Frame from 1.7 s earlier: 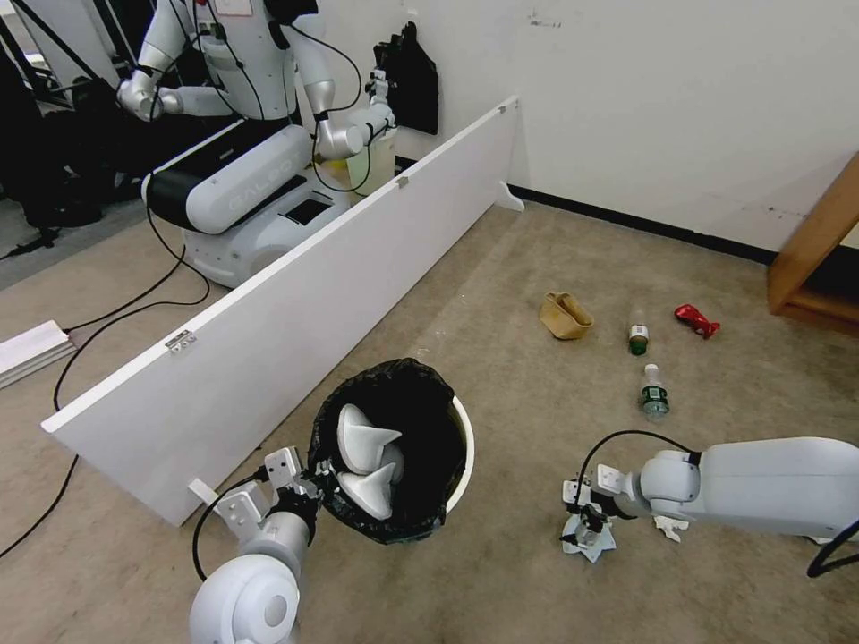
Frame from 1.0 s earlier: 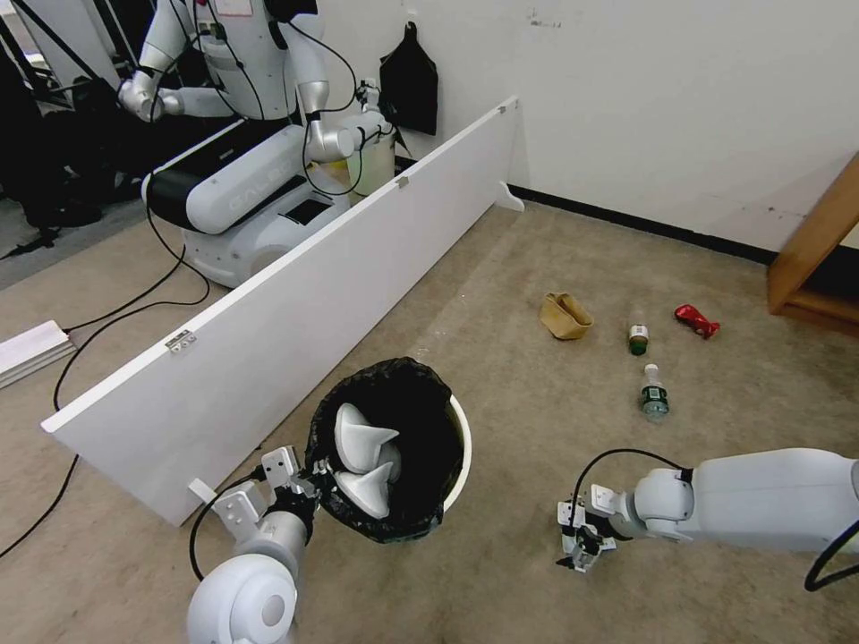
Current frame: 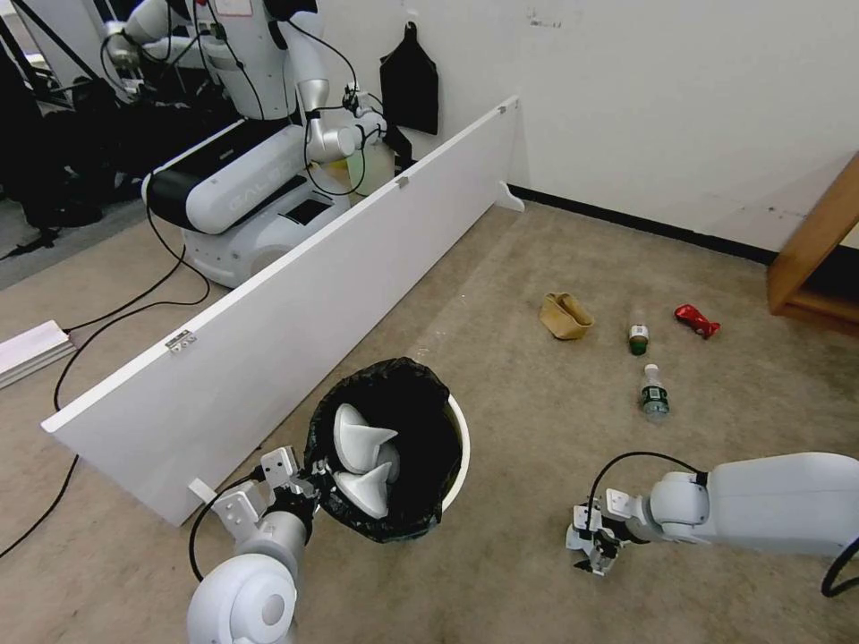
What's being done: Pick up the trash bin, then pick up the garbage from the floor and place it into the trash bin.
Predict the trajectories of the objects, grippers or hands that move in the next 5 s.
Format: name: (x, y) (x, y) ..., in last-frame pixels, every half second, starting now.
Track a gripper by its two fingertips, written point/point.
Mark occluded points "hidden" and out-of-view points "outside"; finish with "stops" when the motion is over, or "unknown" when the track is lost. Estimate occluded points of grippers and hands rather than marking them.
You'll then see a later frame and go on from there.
white trash bin with black liner: (387, 449) (387, 449) (387, 450) (389, 451) (391, 453) (393, 454) (403, 460) (432, 478) (455, 486) (448, 483) (444, 482)
light blue crumpled tissue: (588, 537) (586, 540) (583, 542) (579, 539) (575, 537) (576, 527) (598, 490) (634, 453) (642, 419) (589, 382) (548, 341)
robot's left gripper: (325, 453)/(326, 452) (325, 453)/(326, 453) (324, 452)/(326, 452) (325, 452)/(327, 451) (326, 452)/(327, 452) (331, 454)/(332, 454) (337, 456)/(338, 455) (364, 467)/(366, 466) (390, 473)/(391, 473) (384, 473)/(385, 473) (381, 473)/(382, 473)
robot's right gripper: (575, 512)/(575, 564) (581, 515)/(581, 566) (578, 526)/(578, 556) (578, 542)/(578, 543) (577, 538)/(577, 539) (568, 518)/(568, 518) (589, 485)/(589, 486) (628, 446)/(628, 446) (634, 405)/(633, 405) (585, 369)/(585, 369) (549, 331)/(548, 331)

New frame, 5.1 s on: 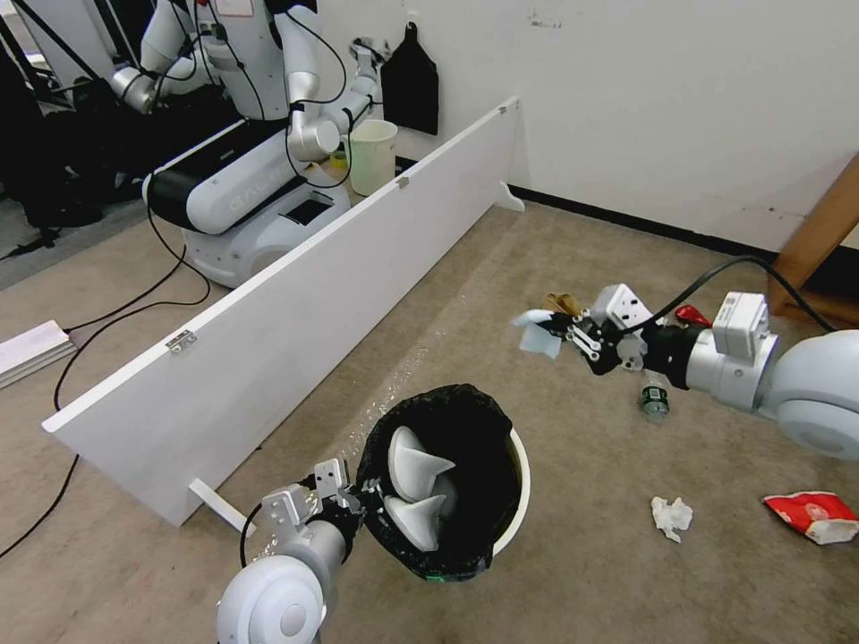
white trash bin with black liner: (443, 482) (442, 483) (448, 483) (456, 474) (462, 465) (464, 456) (465, 447) (468, 445) (470, 446) (467, 451) (468, 463)
light blue crumpled tissue: (540, 333) (509, 288) (467, 294) (451, 333) (440, 368) (444, 391) (449, 414) (455, 465) (487, 482) (492, 487) (493, 499)
robot's left gripper: (380, 474)/(381, 474) (379, 477)/(380, 477) (386, 478)/(387, 477) (393, 471)/(395, 471) (396, 455)/(397, 454) (399, 443)/(401, 442) (399, 440)/(401, 440) (401, 441)/(402, 440) (403, 443)/(405, 443) (399, 449)/(400, 449) (402, 457)/(403, 457)
robot's right gripper: (540, 321)/(540, 321) (515, 273)/(515, 274) (471, 276)/(471, 276) (443, 312)/(443, 312) (443, 357)/(443, 358) (443, 392)/(443, 393) (449, 409)/(449, 410) (461, 387)/(451, 422) (471, 380)/(458, 426) (475, 362)/(460, 410) (528, 297)/(491, 369)

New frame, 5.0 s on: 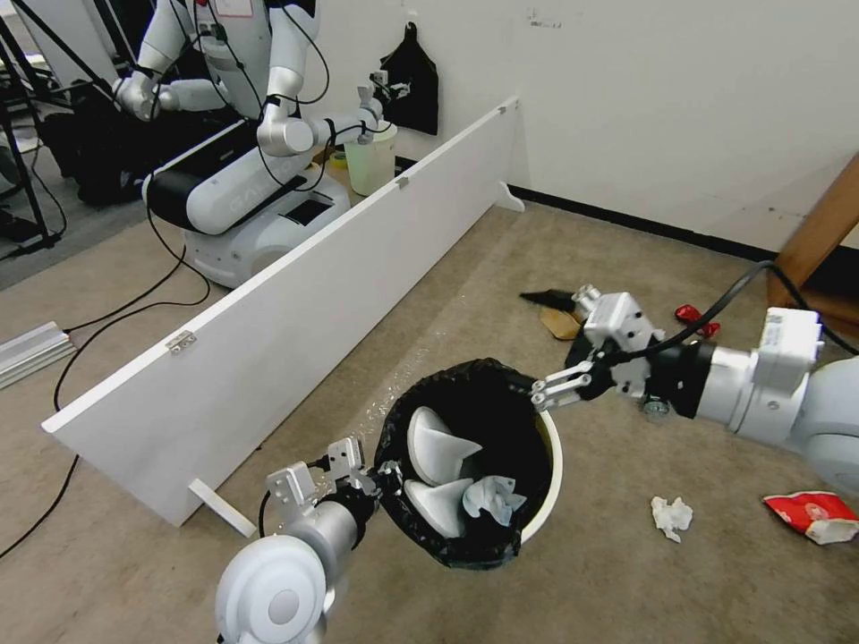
white trash bin with black liner: (468, 463) (494, 483) (510, 484) (497, 472) (483, 463) (482, 459) (481, 461) (484, 465) (485, 466) (481, 463) (478, 462)
light blue crumpled tissue: (493, 499) (514, 519) (530, 522) (518, 510) (503, 496) (501, 493) (500, 494) (501, 497) (503, 500) (499, 496) (497, 495)
white crumpled tissue: (671, 518) (671, 518) (671, 518) (671, 518) (671, 518) (671, 518) (668, 515) (654, 507) (623, 488) stops
robot's left gripper: (402, 457)/(403, 457) (427, 474)/(428, 474) (440, 471)/(441, 470) (427, 461)/(428, 461) (413, 452)/(414, 452) stops
robot's right gripper: (528, 297)/(491, 369) (600, 247)/(547, 313) (653, 261)/(591, 317) (680, 284)/(614, 336) (701, 299)/(631, 344) (716, 321)/(643, 364) (714, 328)/(641, 371) (716, 328)/(642, 371) (718, 328)/(644, 370) stops

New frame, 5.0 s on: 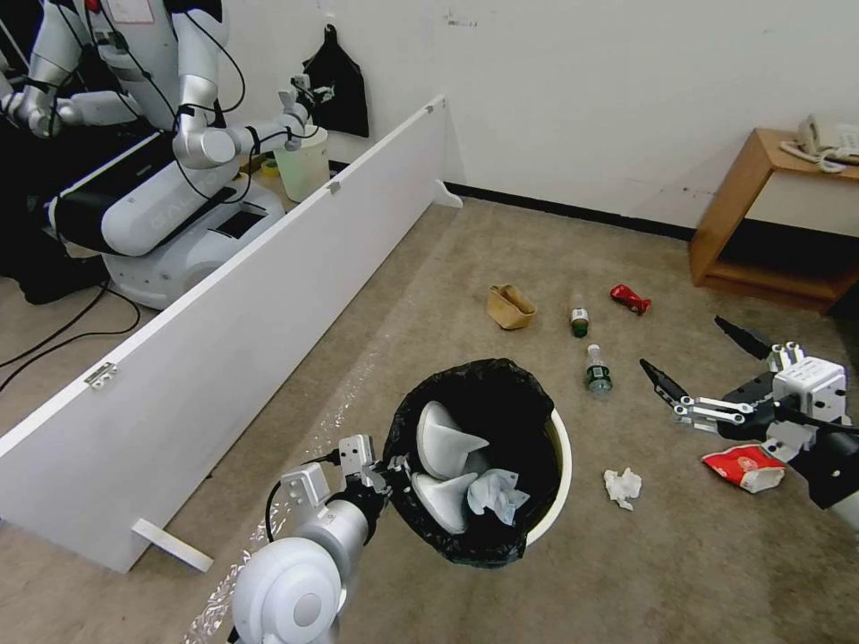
white trash bin with black liner: (478, 462) (476, 463) (475, 464) (474, 462) (472, 462) (471, 462) (468, 461) (464, 461) (460, 460) stops
light blue crumpled tissue: (497, 495) (494, 496) (494, 497) (492, 495) (491, 495) (490, 495) (486, 494) (482, 493) (477, 493) stops
white crumpled tissue: (623, 488) (623, 488) (624, 492) (629, 507) (629, 507) (629, 507) (633, 516) (637, 527) (641, 538) stops
robot's left gripper: (409, 450)/(410, 449) (407, 451)/(408, 451) (407, 451)/(408, 451) (406, 451)/(407, 450) (405, 450)/(406, 450) (404, 450)/(405, 450) (403, 451)/(404, 450) (402, 451)/(404, 451) (396, 450)/(398, 449) stops
robot's right gripper: (724, 324)/(648, 365) (727, 325)/(651, 365) (727, 326)/(652, 365) (726, 326)/(651, 364) (727, 326)/(652, 364) (727, 325)/(653, 363) (727, 326)/(653, 363) (722, 325)/(650, 363) (717, 328)/(650, 365) (696, 351)/(640, 388) (722, 374)/(667, 403)

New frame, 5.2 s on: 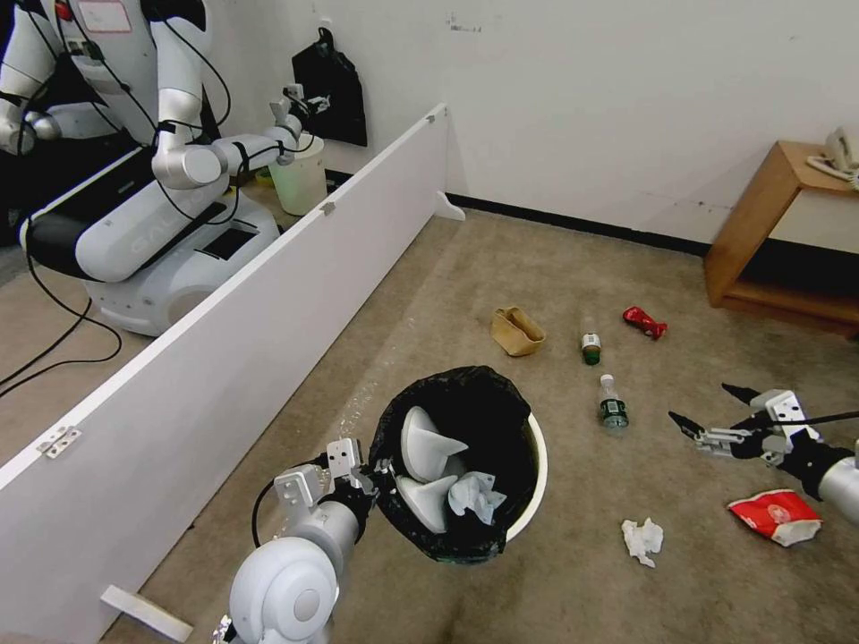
light blue crumpled tissue: (475, 496) (478, 498) (480, 499) (479, 498) (477, 497) (473, 497) (468, 499) (465, 500) (463, 502) stops
robot's right gripper: (728, 388)/(674, 414) (725, 428)/(673, 448) (729, 466)/(678, 480) (713, 492)/(664, 502) (691, 502)/(643, 506) (674, 529)/(626, 521) (669, 549)/(621, 536) (665, 544)/(618, 525) (661, 547)/(614, 526) (673, 547)/(625, 526) (652, 532)/(608, 512)

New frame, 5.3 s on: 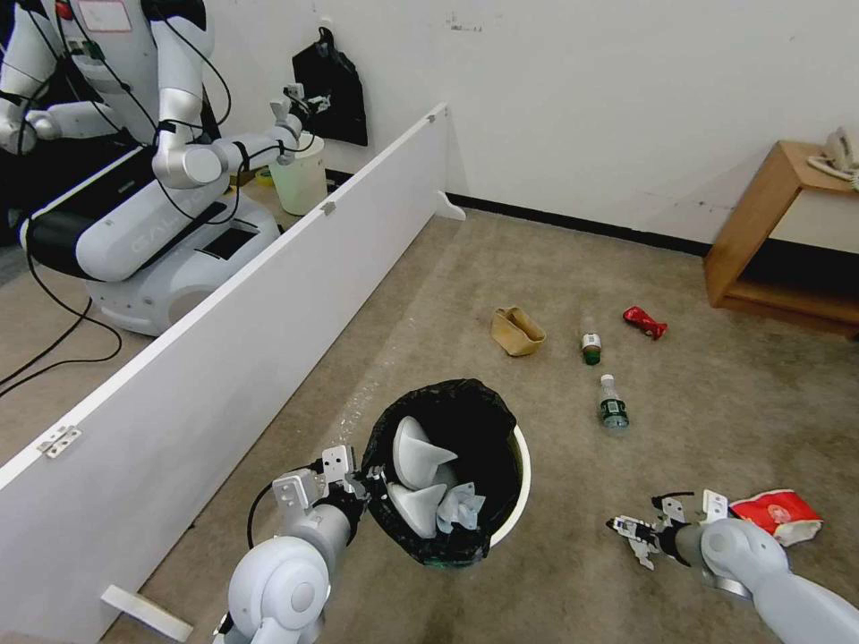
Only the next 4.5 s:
white trash bin with black liner: (446, 472) (447, 473) (447, 473) (449, 472) (450, 473) (452, 474) (453, 476) (451, 477) (464, 472) (480, 464)
light blue crumpled tissue: (459, 507) (460, 508) (461, 508) (462, 506) (463, 505) (465, 507) (465, 510) (463, 512) (474, 508) (488, 503)
white crumpled tissue: (642, 543) (651, 546) (653, 546) (657, 548) (664, 547) (680, 533) (699, 484) (685, 397) (657, 321) (626, 247)
robot's left gripper: (384, 461)/(385, 461) (385, 462)/(386, 462) (384, 462)/(385, 462) (385, 461)/(386, 461) (386, 461)/(387, 461) (388, 461)/(389, 461) (391, 463)/(392, 463) (387, 461)/(388, 461) (392, 455)/(394, 454) (410, 444)/(412, 444)
robot's right gripper: (656, 544)/(611, 523) (669, 546)/(623, 525) (667, 548)/(622, 528) (665, 549)/(642, 540) (655, 545)/(655, 545) (667, 529)/(667, 529) (715, 479)/(714, 479) (685, 397)/(685, 397) (656, 305)/(655, 305) (622, 239)/(622, 239)

